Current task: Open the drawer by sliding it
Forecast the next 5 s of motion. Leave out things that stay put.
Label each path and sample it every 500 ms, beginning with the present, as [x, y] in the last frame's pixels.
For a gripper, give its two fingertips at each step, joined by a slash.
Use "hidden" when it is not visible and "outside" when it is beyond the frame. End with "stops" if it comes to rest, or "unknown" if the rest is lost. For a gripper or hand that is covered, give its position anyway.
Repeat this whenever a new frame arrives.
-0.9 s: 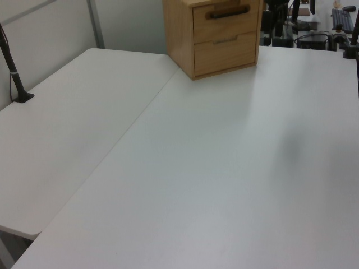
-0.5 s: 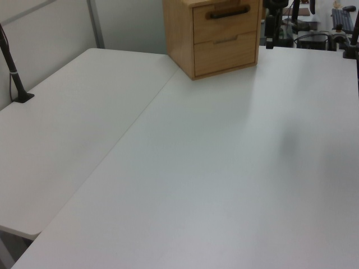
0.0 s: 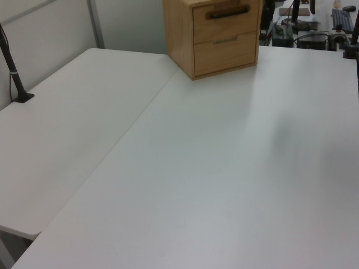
wooden drawer with black handle: [224, 20] [224, 20] [224, 20] [224, 20] [224, 20] [224, 20] [229, 21] [237, 25] [244, 28] [247, 29] [248, 29]
gripper: [265, 29]/[262, 39] [245, 6]/[247, 23] [226, 7]/[230, 26] [223, 11]/[226, 21] [227, 7]/[229, 16] [228, 13]/[229, 17] [235, 15]/[236, 18] [250, 20]/[251, 24] [260, 24]/[261, 27] [269, 13]/[270, 15] [270, 9]/[274, 25]

